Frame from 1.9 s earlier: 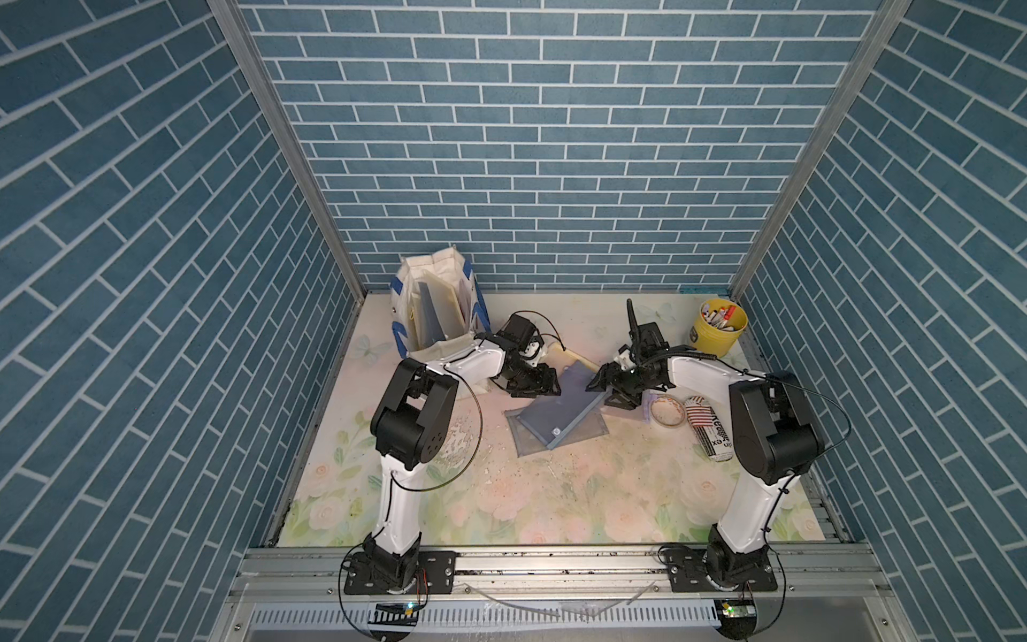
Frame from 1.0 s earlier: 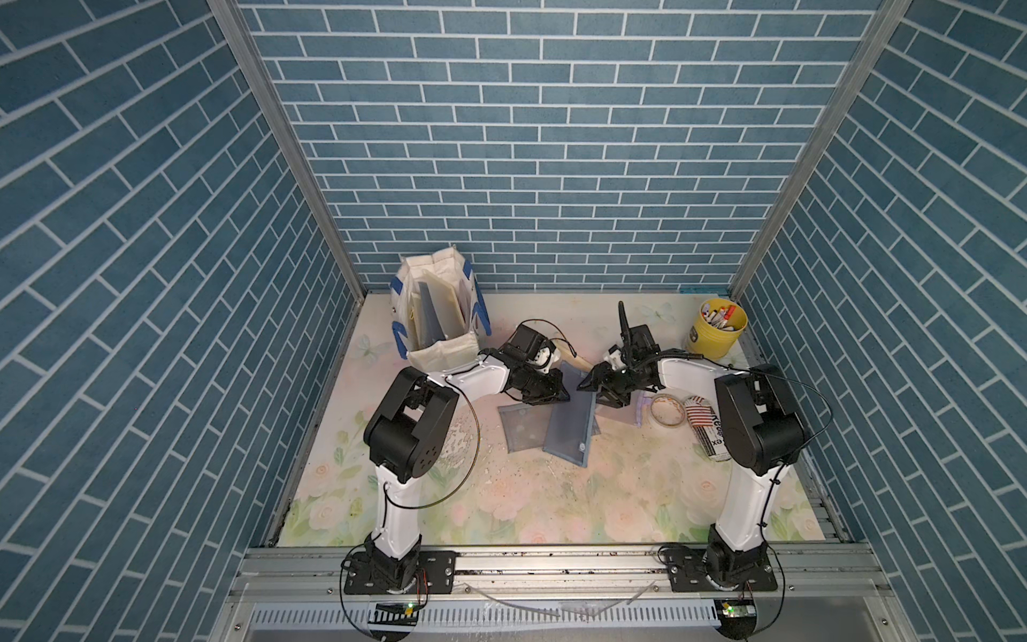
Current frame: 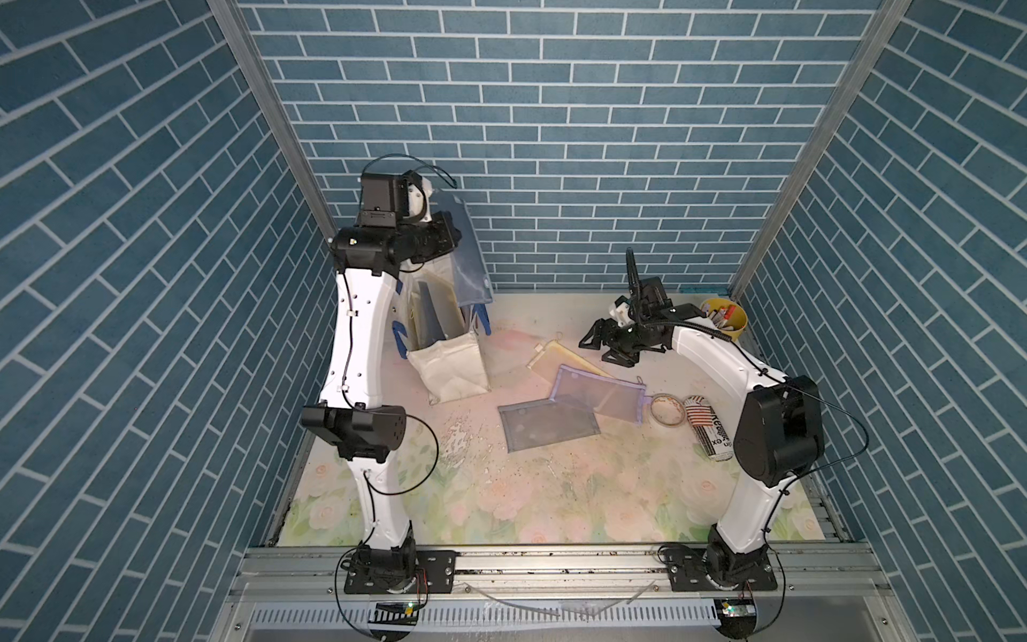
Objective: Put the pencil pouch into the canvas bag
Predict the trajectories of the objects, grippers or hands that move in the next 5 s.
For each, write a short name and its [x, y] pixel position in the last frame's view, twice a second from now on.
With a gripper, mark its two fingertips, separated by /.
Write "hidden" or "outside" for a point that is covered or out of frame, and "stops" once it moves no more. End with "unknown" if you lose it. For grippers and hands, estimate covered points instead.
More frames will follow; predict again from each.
blue mesh pouch: [462, 254] [455, 275] [449, 297] [443, 310] [441, 312] [435, 314] [436, 312] hidden hidden [443, 307] [443, 307]
robot's left gripper: [460, 236]/[460, 235] [439, 268]/[439, 268] [442, 299]/[442, 299] [441, 297]/[441, 297] [432, 293]/[433, 293] [425, 289]/[425, 289] [433, 304]/[433, 304] [412, 294]/[435, 287] [480, 334]/[515, 334] [540, 406]/[571, 403] [553, 418]/[580, 410]
robot's right gripper: [580, 346]/[601, 358] [584, 344]/[606, 357] [584, 344]/[606, 357] [584, 346]/[606, 359] [586, 349]/[608, 362] [587, 350]/[610, 362] [592, 350]/[615, 362] [594, 343]/[618, 354] [602, 355]/[625, 365] [604, 374]/[626, 384] [594, 392]/[615, 402]

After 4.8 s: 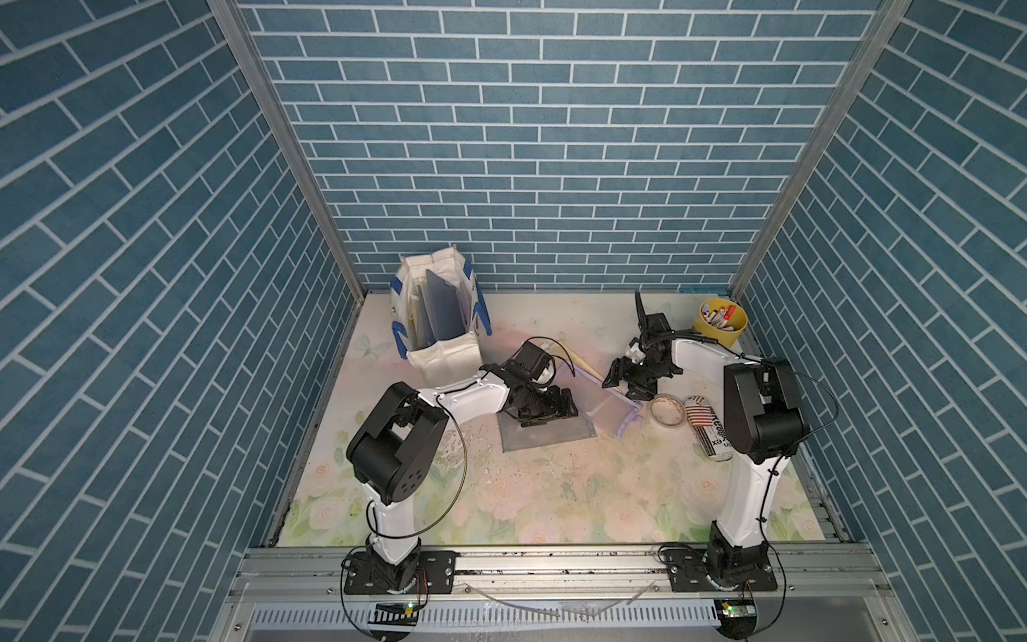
purple mesh pouch: [599, 400] [581, 403] [574, 401] [561, 385] [519, 293] [438, 265] [440, 291] [448, 303] [445, 306] hidden [444, 307]
gray mesh pouch: [546, 424] [528, 421] stops
robot's left gripper: [548, 421]/[577, 414] [552, 420]/[578, 411] [556, 415]/[572, 408] [559, 395]/[560, 395] [522, 301]/[522, 301] [439, 271]/[439, 271] [441, 301]/[441, 301] [444, 322]/[444, 322] [427, 326]/[445, 320] [458, 318]/[489, 316] [538, 386]/[563, 380]
robot's right gripper: [603, 387]/[624, 397] [584, 403]/[606, 412] [581, 404]/[599, 412] [574, 405]/[592, 412] [572, 366]/[594, 375] [573, 360]/[595, 368] [574, 362]/[597, 371] [573, 361]/[595, 369] [573, 359]/[595, 368] [582, 350]/[603, 360] [588, 359]/[607, 369]

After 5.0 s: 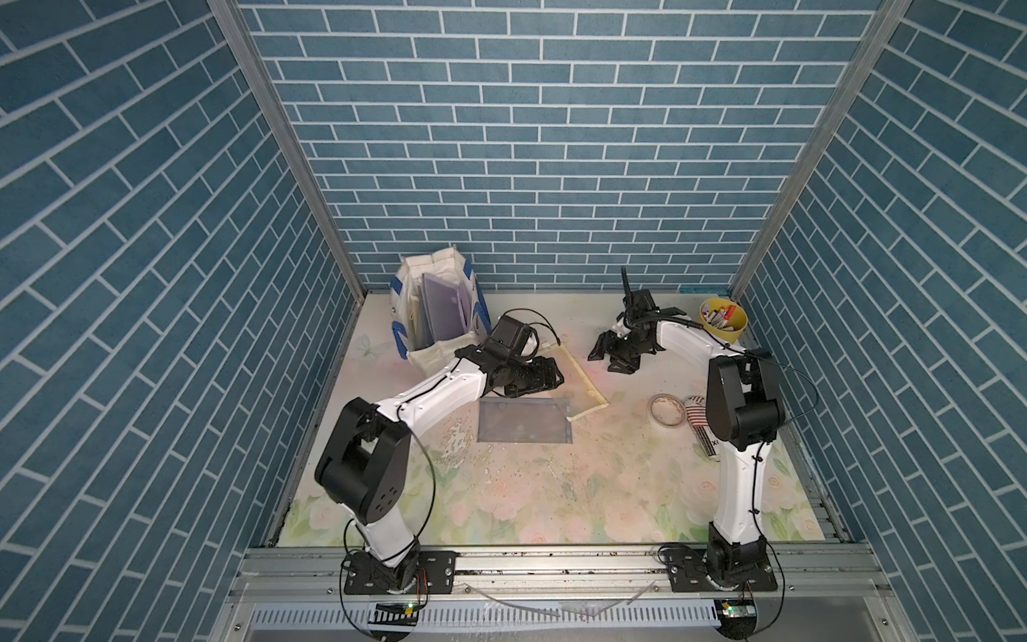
yellow mesh pouch: [566, 380] [566, 380] [565, 377] [558, 358] [475, 262] [444, 286] [442, 292] [439, 291] [433, 297] [439, 301] [446, 305]
robot's left gripper: [538, 386]/[563, 380] [540, 393]/[561, 382] [557, 382]/[562, 379] [561, 352]/[561, 352] [478, 263]/[478, 263] [441, 285]/[441, 285] [434, 300]/[434, 300] [432, 295]/[432, 295] [429, 297]/[429, 297] [431, 301]/[432, 301] [434, 312]/[449, 308]
robot's right gripper: [588, 359]/[607, 369] [584, 372]/[599, 381] [575, 382]/[585, 388] [580, 382]/[596, 389] [567, 337]/[589, 346] [560, 332]/[583, 340] stops

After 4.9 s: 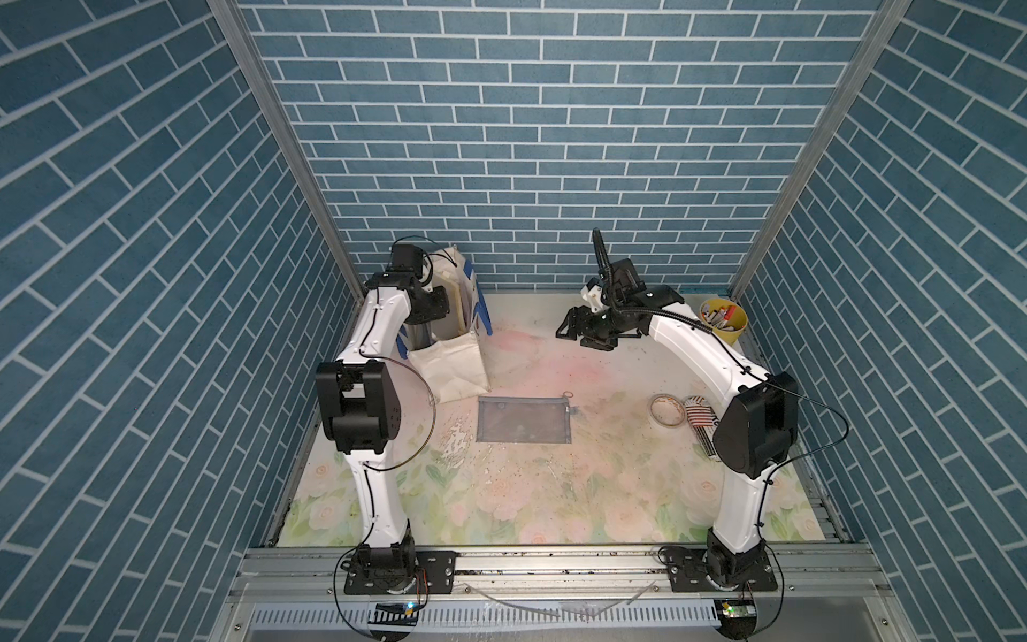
gray mesh pouch: [525, 419] [525, 419] [525, 419] [525, 419] [528, 417] [549, 408] [555, 406] [558, 371] [488, 308] [436, 300] [441, 306]
robot's left gripper: [439, 313]/[446, 311] [410, 288]/[442, 281] [494, 394]/[528, 397] [500, 446]/[532, 436] [510, 439]/[541, 424] [527, 418]/[555, 403] [542, 413]/[557, 405] [552, 396]/[552, 396] [497, 299]/[497, 299] [417, 293]/[417, 293] [432, 301]/[432, 301]
robot's right gripper: [556, 335]/[579, 343] [554, 339]/[577, 347] [545, 369]/[565, 376] [537, 373]/[555, 379] [539, 390]/[555, 396] [563, 421]/[573, 425] [567, 420]/[576, 423] [570, 415]/[581, 420] [565, 364]/[582, 369] [566, 340]/[585, 346] [569, 340]/[589, 345]

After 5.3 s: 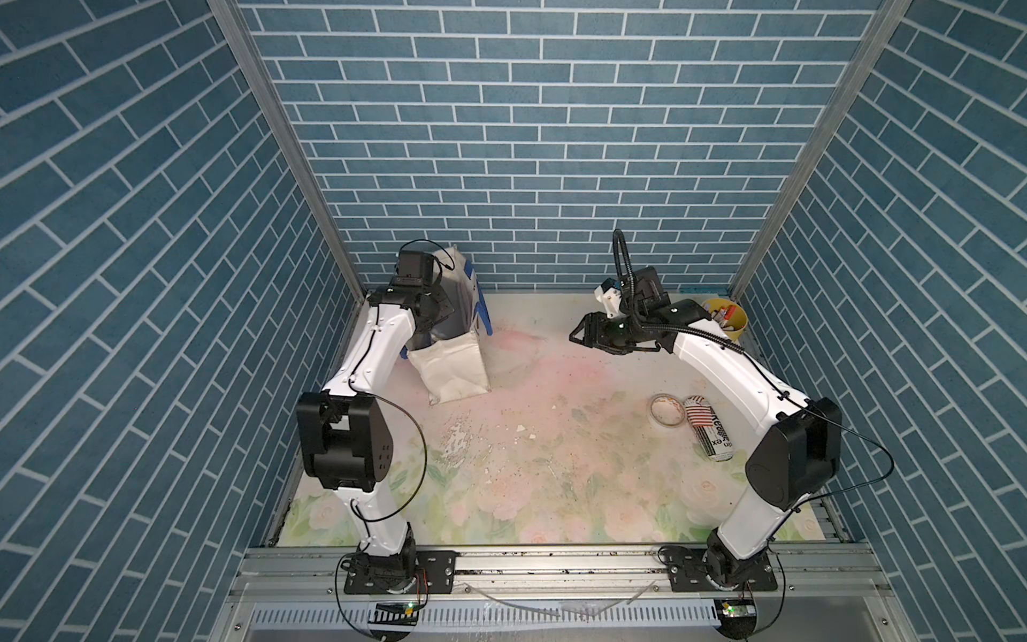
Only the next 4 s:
robot's left gripper: [436, 313]/[440, 311] [404, 313]/[444, 299] [375, 411]/[419, 393] [364, 419]/[407, 408] [371, 395]/[412, 387] [390, 384]/[429, 380] stops
robot's right gripper: [572, 337]/[591, 343] [585, 344]/[619, 350] [656, 377]/[699, 385] [700, 386]/[738, 405] [691, 378]/[729, 389] [688, 379]/[726, 388] [689, 378]/[728, 387] [693, 375]/[733, 385] [683, 381]/[721, 387]

